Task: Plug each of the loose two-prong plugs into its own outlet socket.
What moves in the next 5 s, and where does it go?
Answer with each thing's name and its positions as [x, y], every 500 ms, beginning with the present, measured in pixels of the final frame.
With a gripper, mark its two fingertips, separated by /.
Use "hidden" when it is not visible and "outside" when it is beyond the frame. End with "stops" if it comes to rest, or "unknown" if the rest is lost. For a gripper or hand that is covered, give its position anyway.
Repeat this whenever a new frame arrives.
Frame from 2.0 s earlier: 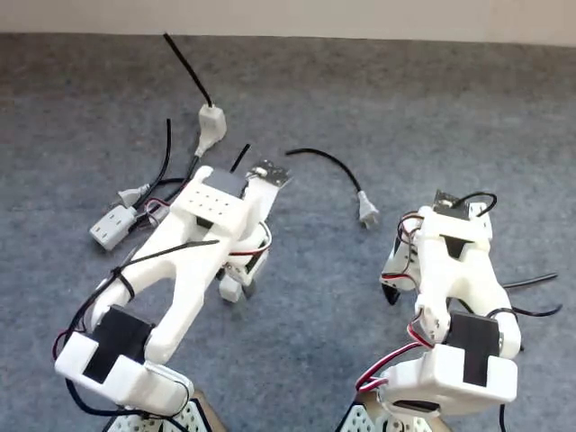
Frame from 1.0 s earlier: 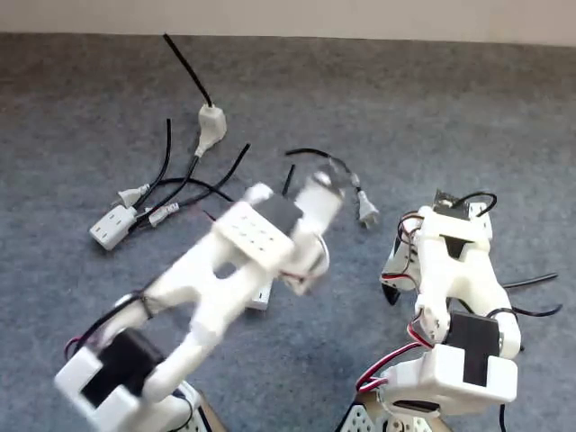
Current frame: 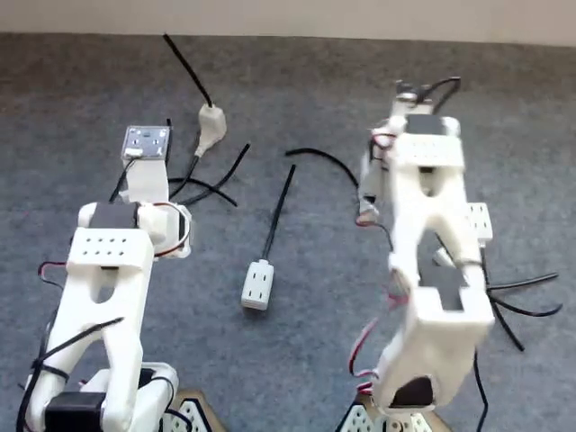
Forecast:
white two-prong plug with black cord: [367, 210] hidden hidden hidden hidden hidden [292, 103] [295, 119] [300, 140] [303, 157] [311, 179]
left gripper: [144, 236]/[177, 241] [146, 243]/[180, 248] [140, 243]/[175, 248] [140, 243]/[175, 248] [140, 243]/[175, 248] [151, 239]/[185, 245] [199, 218]/[235, 227] [233, 201]/[263, 213] [264, 185]/[287, 200] [283, 177]/[301, 192] [277, 171]/[299, 186]
right gripper: [369, 214]/[396, 216] [362, 212]/[385, 212] [371, 209]/[387, 209] [367, 176]/[383, 175] [363, 143]/[379, 142] [333, 143]/[349, 138] [295, 118]/[312, 111] [288, 123]/[306, 117] [288, 136]/[308, 132] [288, 150]/[309, 147] [294, 172]/[314, 167]

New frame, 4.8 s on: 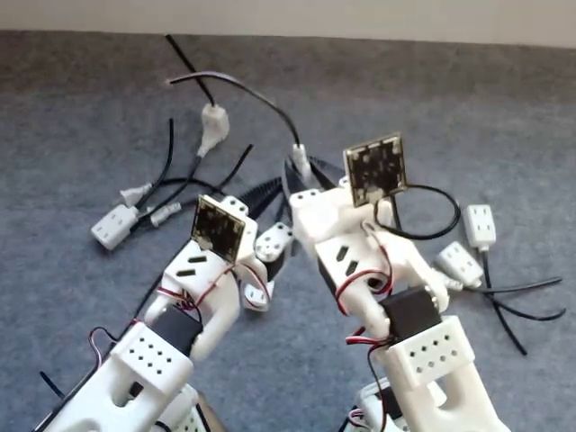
white two-prong plug with black cord: [303, 166] [322, 200] [321, 192] [281, 187] [279, 193] [277, 184] [268, 186] [262, 187] [270, 184] [285, 176] [303, 175]
left gripper: [284, 178]/[302, 193] [265, 161]/[293, 175] [257, 152]/[290, 162] [272, 161]/[296, 169] [276, 166]/[307, 180] [269, 157]/[300, 168] [267, 156]/[298, 166] [265, 155]/[296, 165] [264, 156]/[296, 166] [240, 170]/[274, 177] [139, 193]/[173, 192]
right gripper: [287, 159]/[308, 157] [305, 191]/[322, 184] [306, 179]/[322, 175] [265, 176]/[281, 168] [267, 188]/[284, 181] [271, 188]/[295, 175] [265, 192]/[287, 182] [261, 194]/[281, 187] [269, 191]/[287, 185] [284, 186]/[303, 178] [297, 183]/[315, 175]

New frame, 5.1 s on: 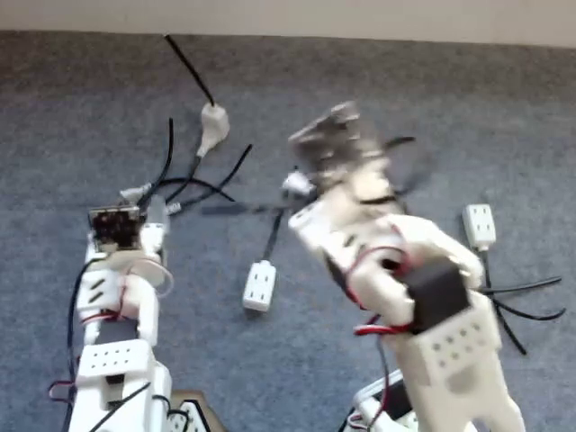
white outlet socket with straight black cord: [258, 285] [258, 285] [258, 285] [258, 285] [258, 285] [258, 285] [254, 288] [253, 289] [256, 287] [260, 285] [268, 270]
left gripper: [123, 197]/[157, 195] [116, 199]/[149, 196] [109, 201]/[140, 196] [105, 203]/[136, 196] stops
right gripper: [291, 193]/[308, 185] [275, 229]/[290, 220] [259, 266]/[272, 256] [251, 285]/[263, 274] [250, 287]/[262, 277] [252, 289]/[263, 279] [249, 294]/[260, 283] [248, 295]/[259, 284] [250, 291]/[262, 282] [254, 283]/[268, 276] [261, 266]/[276, 261]

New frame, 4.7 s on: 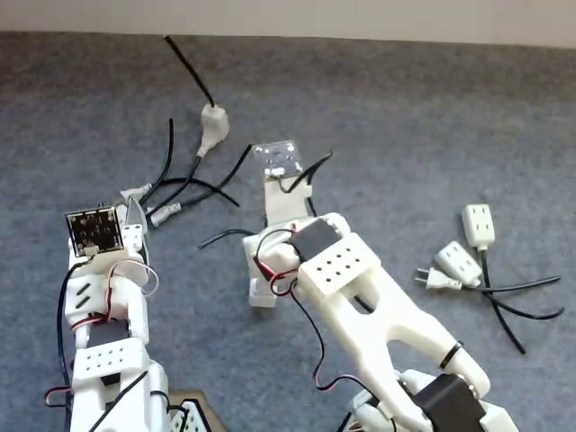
white outlet socket with straight black cord: [263, 283] [273, 258] [282, 232] [344, 161] [364, 143] [367, 137] [374, 134] [387, 135] [397, 136] stops
white two-prong plug with black cord: hidden hidden hidden hidden hidden hidden [390, 127] [404, 138] [418, 149] stops
right gripper: [256, 279]/[271, 274] [266, 255]/[281, 250] [276, 232]/[291, 227] [338, 162]/[354, 160] [358, 145]/[374, 144] [359, 141]/[375, 140] [393, 108]/[419, 111] [468, 90]/[499, 98] [519, 117]/[552, 128] [498, 179]/[530, 189] [469, 214]/[501, 223]

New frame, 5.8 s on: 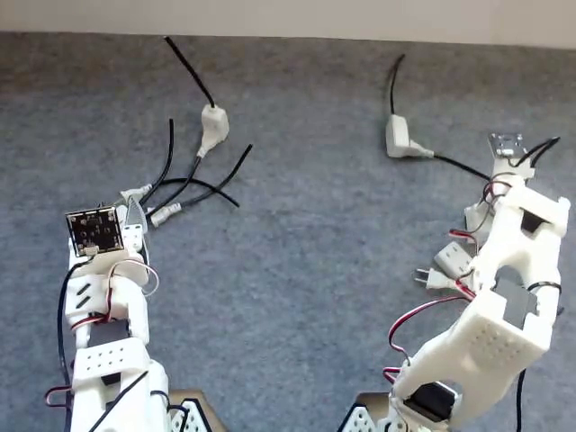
white outlet socket with curved black cord: hidden hidden hidden hidden [452, 83] hidden hidden hidden hidden hidden [303, 192]
right gripper: [467, 226]/[498, 231] [466, 226]/[495, 230] [465, 226]/[492, 229] [464, 182]/[491, 185] [443, 110]/[473, 113] [368, 120]/[397, 127] [303, 180]/[329, 186] [267, 225]/[292, 228] [263, 202]/[288, 205] [259, 195]/[285, 199] [285, 192]/[311, 195]

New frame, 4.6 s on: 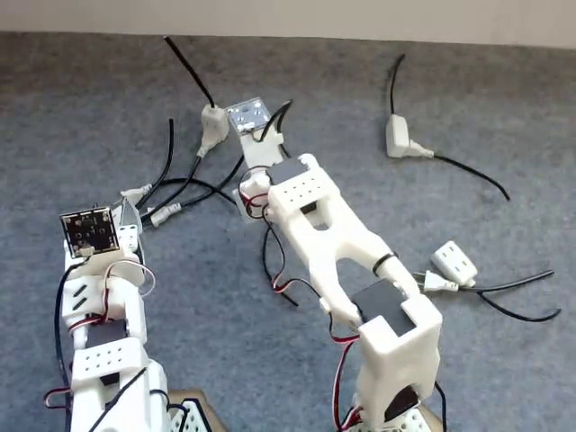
left gripper: [95, 204]/[125, 197] [95, 204]/[125, 197] [95, 204]/[125, 197] [85, 183]/[121, 176] [87, 176]/[122, 178] [91, 171]/[120, 182] [113, 185]/[139, 198] [123, 189]/[147, 204] [120, 190]/[143, 206] [126, 191]/[140, 205] [128, 189]/[138, 202]
right gripper: [258, 195]/[284, 200] [292, 191]/[318, 194] [304, 171]/[336, 173] [335, 196]/[369, 196] [351, 250]/[383, 249] [354, 273]/[384, 271] stops

